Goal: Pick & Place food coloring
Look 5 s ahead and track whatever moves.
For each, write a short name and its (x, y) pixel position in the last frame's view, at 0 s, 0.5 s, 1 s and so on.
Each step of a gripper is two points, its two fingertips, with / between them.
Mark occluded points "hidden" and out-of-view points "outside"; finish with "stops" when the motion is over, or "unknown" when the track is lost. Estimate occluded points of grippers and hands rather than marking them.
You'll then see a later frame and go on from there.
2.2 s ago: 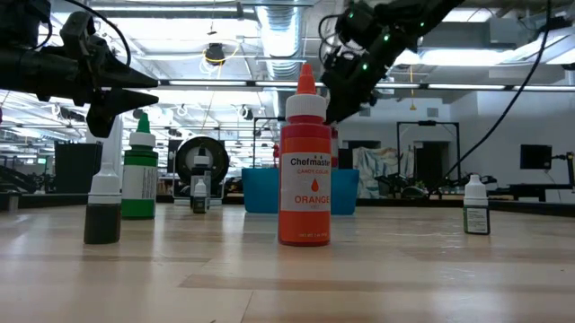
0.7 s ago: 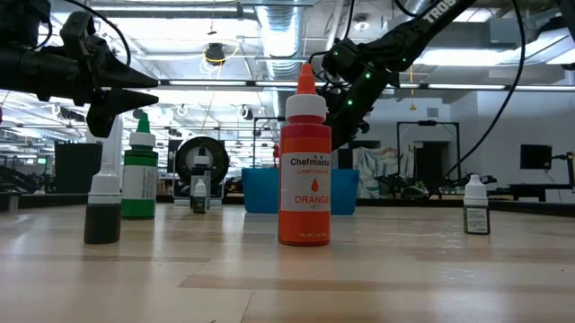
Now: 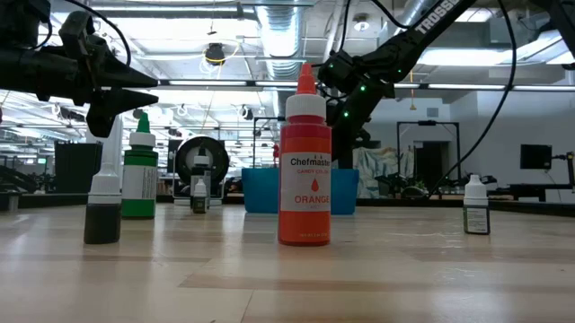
robot's right gripper: (316, 164)/(322, 163) (315, 168)/(322, 166) (315, 169)/(324, 167) (313, 161)/(323, 159) (314, 157)/(325, 155) (316, 119)/(327, 119) (323, 71)/(333, 73) (353, 67)/(361, 71) (385, 58)/(391, 65) (412, 62)/(415, 73) (440, 52)/(438, 68)

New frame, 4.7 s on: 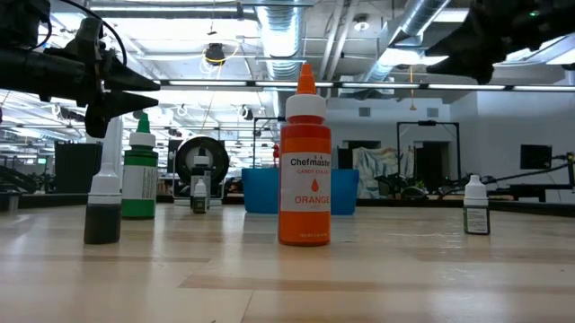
robot's left gripper: (158, 103)/(159, 90) (158, 97)/(159, 84) (163, 76)/(163, 65) (182, 93)/(185, 86) (188, 114)/(196, 106) (189, 129)/(199, 123) (194, 145)/(205, 143) (194, 147)/(206, 147) (190, 146)/(203, 147) (195, 157)/(208, 157) (201, 163)/(215, 164)
robot's right gripper: (424, 57)/(425, 70) (446, 56)/(443, 73) (445, 72)/(446, 87) stops

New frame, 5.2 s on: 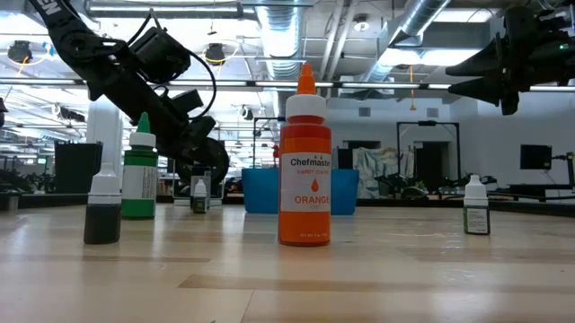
black food coloring bottle: (201, 179) (204, 178) (206, 169) (207, 127) (208, 85) (209, 51) (214, 33) (222, 41) (230, 49) (265, 67) (291, 85)
robot's left gripper: (201, 163)/(214, 164) (206, 164)/(212, 164) (212, 158)/(218, 156) (211, 103)/(217, 98) (207, 80)/(212, 74) (216, 50)/(214, 38) (213, 11)/outside (219, 30)/(217, 18) (228, 37)/(233, 30) (266, 53)/(273, 50) (296, 67)/(303, 64)

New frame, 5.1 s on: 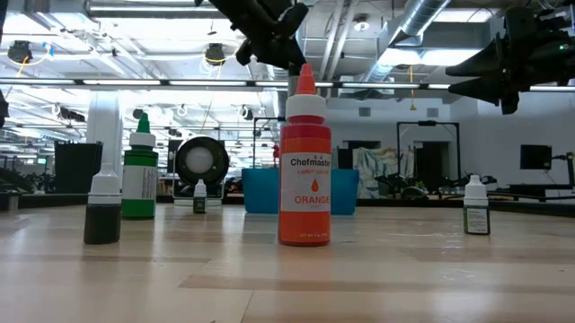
black food coloring bottle: (296, 89) (289, 106) (286, 124) hidden hidden hidden hidden hidden hidden hidden hidden
robot's left gripper: (298, 68)/(305, 65) (288, 85)/(295, 83) (285, 102)/(292, 100) (295, 123)/(302, 122) (297, 141)/(304, 141) (289, 144)/(296, 144) (287, 145)/(294, 145) (278, 157)/(285, 157) (280, 162)/(287, 163) (279, 167)/(286, 167) (278, 166)/(289, 167)

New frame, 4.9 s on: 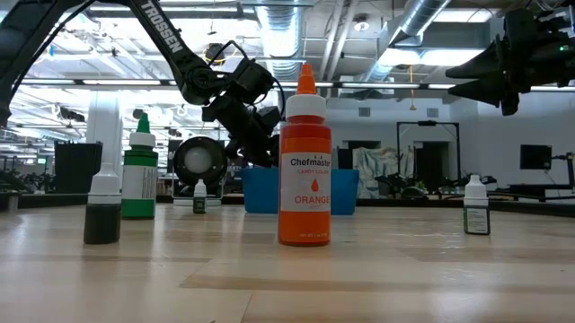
robot's left gripper: (278, 166)/(289, 167) (277, 166)/(291, 166) (279, 165)/(295, 165) (281, 135)/(298, 133) (268, 80)/(284, 72) (260, 69)/(275, 59) (235, 76)/(253, 68) (192, 54)/(211, 45) (157, 44)/(174, 35) (133, 43)/(146, 30) (104, 106)/(114, 95)
robot's right gripper: (445, 78)/(447, 92) (445, 78)/(447, 92) (445, 79)/(447, 93) (445, 79)/(447, 93) (445, 79)/(447, 93) (445, 79)/(447, 93) (445, 79)/(447, 93) (446, 87)/(448, 100) (449, 84)/(447, 97) (454, 88)/(449, 102) (457, 86)/(450, 100)

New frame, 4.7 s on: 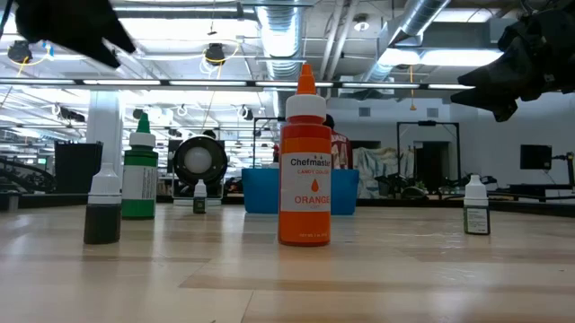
green food coloring bottle: (140, 170) (140, 170) (140, 170) (140, 170) (142, 170) (148, 159) (159, 129) (182, 40) (178, 26) (201, 11) (233, 1)
robot's left gripper: (120, 68)/(133, 55) (103, 125)/(112, 114) (125, 133)/(135, 122) (142, 148)/(154, 142) (146, 154)/(158, 151) (154, 151)/(159, 149) (170, 116)/(175, 112) (189, 31)/(194, 24) (186, 15)/(191, 6) outside outside

